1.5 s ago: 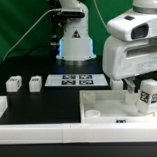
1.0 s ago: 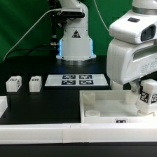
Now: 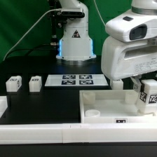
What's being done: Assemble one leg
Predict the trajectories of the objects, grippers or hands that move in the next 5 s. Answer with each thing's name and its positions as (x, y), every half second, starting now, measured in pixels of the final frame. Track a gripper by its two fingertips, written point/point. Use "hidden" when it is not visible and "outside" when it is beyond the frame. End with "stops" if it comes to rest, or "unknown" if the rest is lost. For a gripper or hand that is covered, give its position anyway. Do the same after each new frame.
gripper: (142, 90)/(154, 87) (141, 88)/(156, 88) (145, 87)/outside (143, 85)/outside (133, 87)/outside (133, 91)/outside (135, 94)/outside (141, 91)/(152, 87) (140, 91)/(151, 87) (141, 89)/(156, 89) (143, 89)/outside

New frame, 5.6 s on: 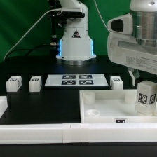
white tray-shaped tabletop with sockets: (117, 109) (117, 109) (117, 109) (117, 109) (117, 109) (117, 109) (117, 108) (117, 107) (116, 105) (117, 108) (117, 109)
gripper: (142, 87)/outside (133, 87)/outside (133, 90)/outside (135, 93)/(156, 85) (137, 92)/(154, 86) (141, 91)/(151, 87) (141, 89)/(155, 88) (144, 87)/outside (147, 86)/outside (149, 86)/outside (140, 85)/outside

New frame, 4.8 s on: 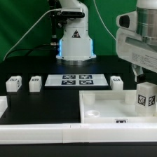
white leg with marker tags: (146, 100) (146, 100) (146, 100) (146, 100) (146, 100) (146, 100) (148, 100) (149, 100) (149, 99) (150, 97) (146, 96)
white tray-shaped tabletop with sockets: (117, 109) (117, 109) (117, 109) (117, 109) (117, 109) (117, 109) (117, 109) (117, 108) (117, 104) (117, 98) (115, 102)
gripper: (143, 84)/outside (136, 87)/outside (136, 91)/outside (135, 95)/(155, 84) (141, 92)/(150, 87) (141, 91)/(151, 87) (142, 89)/(156, 88) (145, 88)/outside (151, 86)/outside outside outside

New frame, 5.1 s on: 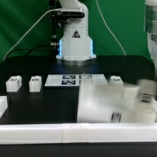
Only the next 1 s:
white leg with marker tags: (145, 96) (141, 98) (141, 98)
white tray-shaped tabletop with sockets: (114, 103) (113, 107) (113, 107)

